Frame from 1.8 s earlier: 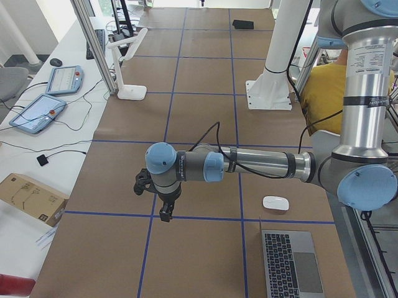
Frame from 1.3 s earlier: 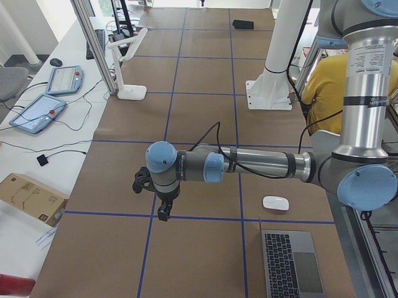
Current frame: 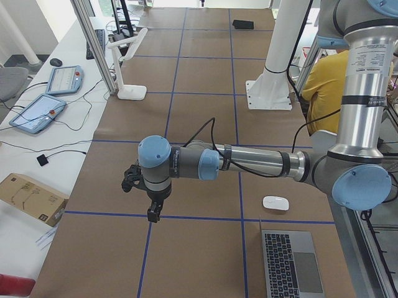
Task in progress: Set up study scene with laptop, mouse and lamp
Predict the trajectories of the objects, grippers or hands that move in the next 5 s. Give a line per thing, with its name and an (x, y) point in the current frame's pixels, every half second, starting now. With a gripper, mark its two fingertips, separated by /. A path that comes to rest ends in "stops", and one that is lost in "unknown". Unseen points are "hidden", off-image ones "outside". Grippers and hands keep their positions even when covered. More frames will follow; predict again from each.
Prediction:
grey laptop: (291, 264) (291, 264) (291, 264) (291, 264) (291, 264) (291, 264) (290, 264) (275, 265) (260, 265) (246, 266) (208, 249)
robot's left gripper: (157, 219)/(166, 196) (164, 234)/(169, 208) (195, 253)/(186, 227) (240, 265)/(219, 244) (266, 263)/(240, 251) (273, 263)/(248, 256) (275, 266)/(253, 261) (262, 263)/(261, 262) (254, 257)/(253, 257) (229, 247)/(228, 247) (194, 220)/(193, 219)

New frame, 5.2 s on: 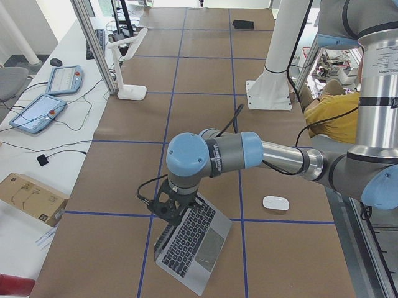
grey laptop: (192, 243) (170, 198) (158, 161) (166, 139) (175, 118) (176, 111) (174, 109) (173, 107) (173, 106) stops
robot's left gripper: (182, 204)/(181, 203) (158, 162)/(157, 161) (148, 122)/(147, 122) (154, 95)/(154, 95) (162, 82)/(162, 82) (161, 77)/(160, 77) (158, 78)/(157, 78) (157, 80)/(156, 80) (155, 82)/(154, 82) (155, 84)/(155, 83) (161, 83)/(149, 81)

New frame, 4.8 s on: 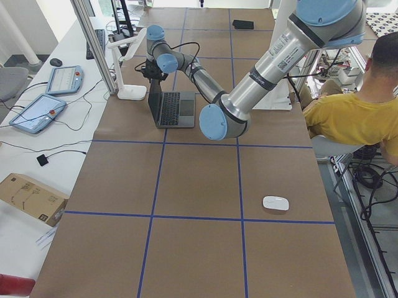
robot's left gripper: (158, 84)/(152, 83) (164, 82)/(149, 77) (173, 94)/(160, 84) (184, 115)/(175, 101) (187, 147)/(183, 130) (193, 182)/(194, 163) (194, 201)/(197, 180) (198, 216)/(202, 195) stops
robot's right gripper: (202, 8)/(201, 3) (202, 8)/(201, 3) (202, 8)/(201, 3) (201, 8)/(199, 2) (200, 8)/(199, 2) (201, 8)/(200, 3) (204, 1)/outside (213, 3)/outside (218, 6)/(223, 3) (223, 9)/(232, 6) (229, 12)/(239, 9)

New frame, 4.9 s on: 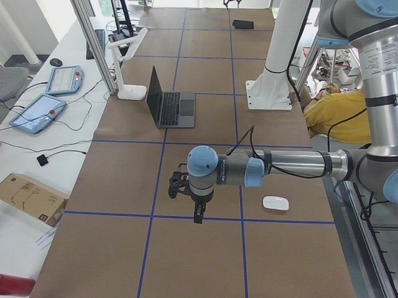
robot's right gripper: (228, 11)/(238, 9) (233, 14)/(243, 11) (232, 15)/(241, 12) (232, 18)/(240, 15) (233, 21)/(240, 18) (230, 21)/(237, 18) (232, 21)/(238, 18) (234, 21)/(239, 18) (235, 21)/(241, 18) stops

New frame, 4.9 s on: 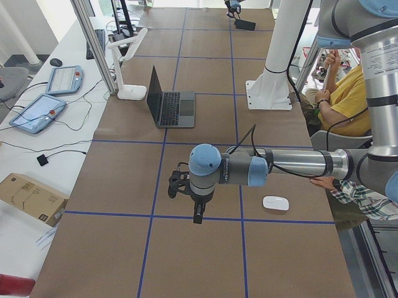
black mouse pad: (245, 25) (242, 26) (235, 27) (219, 28) (203, 29) (190, 32) (190, 45) (189, 57) (188, 67) (186, 73) (183, 76)
robot's right gripper: (237, 22)/(240, 20) (236, 22)/(236, 22) (230, 22)/(230, 22) (216, 21)/(216, 21) (203, 18)/(203, 18) (192, 20)/(192, 20) (187, 32)/(187, 32) (192, 45)/(192, 45) (185, 58)/(185, 58) (176, 66)/(176, 66) (172, 71)/(172, 71)

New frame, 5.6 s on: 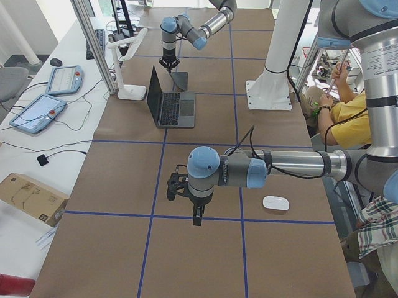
robot's left gripper: (197, 221)/(201, 198) (194, 217)/(198, 195) (183, 202)/(190, 181) (183, 191)/(191, 170) (203, 187)/(209, 167) (236, 202)/(240, 183) (256, 215)/(257, 195) (262, 208)/(261, 189) (269, 202)/(268, 185) (273, 211)/(273, 195) (272, 211)/(273, 194)
robot's right gripper: (170, 73)/(170, 73) (166, 72)/(174, 71) (169, 63)/(179, 59) (176, 46)/(181, 40) (186, 31)/(187, 24) (193, 23)/(194, 17) stops

